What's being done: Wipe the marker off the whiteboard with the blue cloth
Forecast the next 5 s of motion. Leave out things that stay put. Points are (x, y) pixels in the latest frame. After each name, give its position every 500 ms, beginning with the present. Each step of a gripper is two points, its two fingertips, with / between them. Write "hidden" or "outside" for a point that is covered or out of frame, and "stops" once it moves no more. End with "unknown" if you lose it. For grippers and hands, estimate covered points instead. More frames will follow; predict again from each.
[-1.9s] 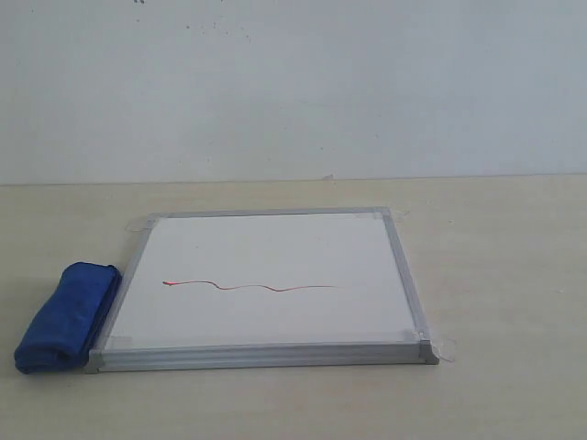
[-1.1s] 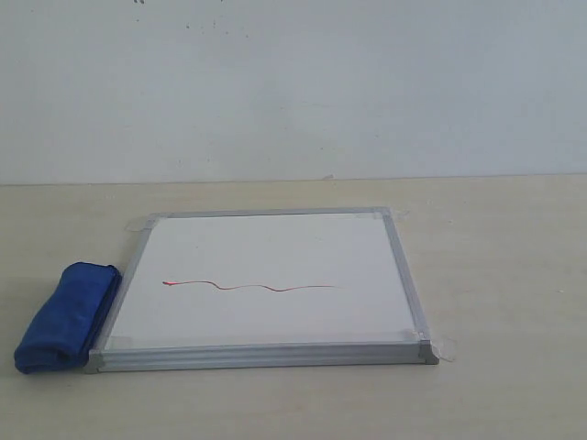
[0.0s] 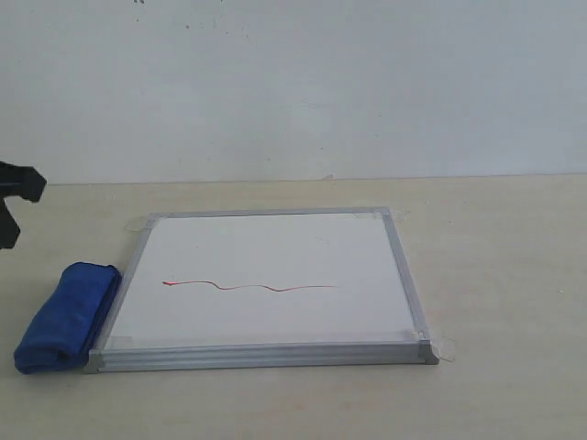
blue cloth: (69, 317) (69, 317) (69, 317) (69, 317) (67, 316) (96, 247) (145, 248) (161, 273) (155, 277) (193, 288) (164, 287)
robot's left gripper: (7, 236)/(12, 236) (14, 268)/(78, 271) (38, 296)/(98, 302) (47, 307)/(103, 312) (61, 308)/(91, 311) (55, 252)/(72, 254) (172, 240)/(186, 244) (168, 267)/(182, 271) (155, 273)/(168, 279) (214, 285)/(226, 293) (141, 268)/(154, 275)

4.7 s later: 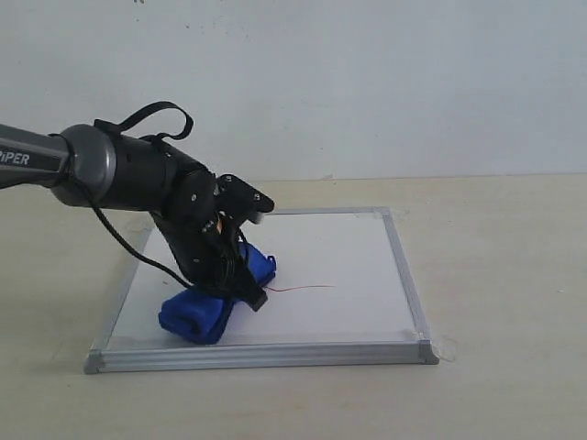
blue cloth: (218, 294) (128, 281) (173, 281) (206, 278) (166, 269) (188, 273) (224, 278) (228, 277) (225, 276) (282, 289) (270, 284)
robot's left gripper: (224, 287)/(235, 297) (134, 270)/(147, 276) (187, 282)/(199, 289) (215, 274)/(227, 280) (169, 263)/(182, 268) (215, 272)/(227, 280) (168, 263)/(182, 268) (259, 279)/(271, 288) (249, 272)/(261, 278) (244, 271)/(257, 278) (248, 279)/(260, 287)

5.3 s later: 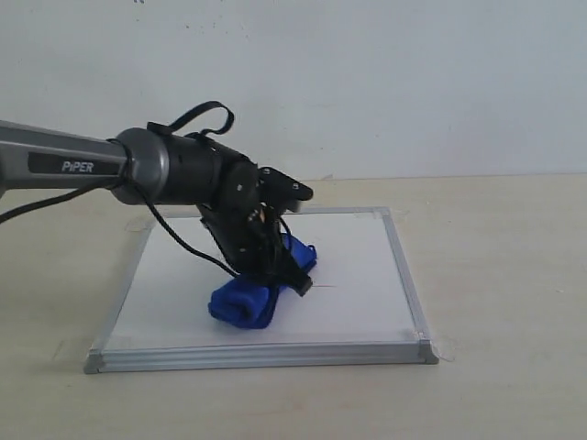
blue cloth: (262, 281) (198, 266) (264, 280) (278, 290) (293, 291) (298, 284) (291, 274) (326, 292) (299, 274) (343, 294) (269, 274)
robot's left gripper: (265, 279)/(277, 287) (209, 267)/(221, 272) (288, 281)/(300, 289) (264, 279)/(276, 285) (322, 295)/(335, 304) (269, 273)/(281, 280) (300, 273)/(312, 280) (315, 285)/(326, 293) (313, 280)/(326, 286) (342, 291)/(354, 300) (288, 273)/(300, 279)

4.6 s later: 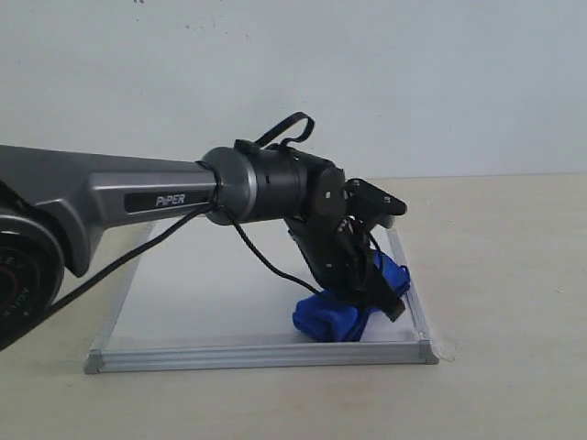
blue cloth: (350, 298) (256, 270) (326, 297) (292, 280) (401, 268) (423, 249) (445, 231) (441, 254) (438, 260) (442, 260) (443, 264)
robot's left gripper: (356, 298)/(369, 308) (267, 268)/(279, 274) (329, 291)/(341, 300) (294, 274)/(307, 277) (411, 261)/(425, 259) (427, 219)/(440, 212) (443, 219)/(457, 211) (436, 255)/(449, 247) (428, 255)/(441, 246) (439, 250)/(452, 241) (437, 259)/(450, 251)

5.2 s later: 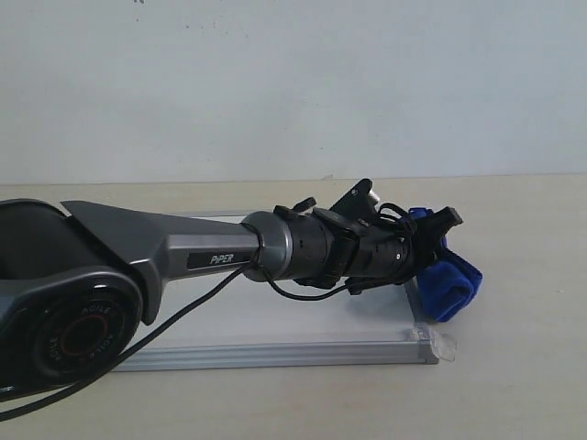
robot's left gripper: (437, 260)/(449, 251) (425, 268)/(460, 243) (427, 269)/(464, 244) (442, 247)/(482, 225) (457, 243)/(465, 239) (450, 274)/(453, 273) (390, 304)/(393, 304) (347, 371)/(350, 372) (332, 409)/(335, 411) (200, 253)/(203, 254) (112, 168)/(114, 170)

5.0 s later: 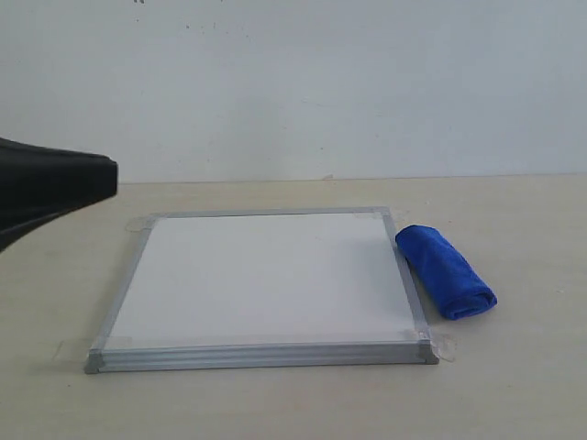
robot's left gripper: (112, 168)/(114, 170) outside outside outside outside outside outside outside outside outside outside

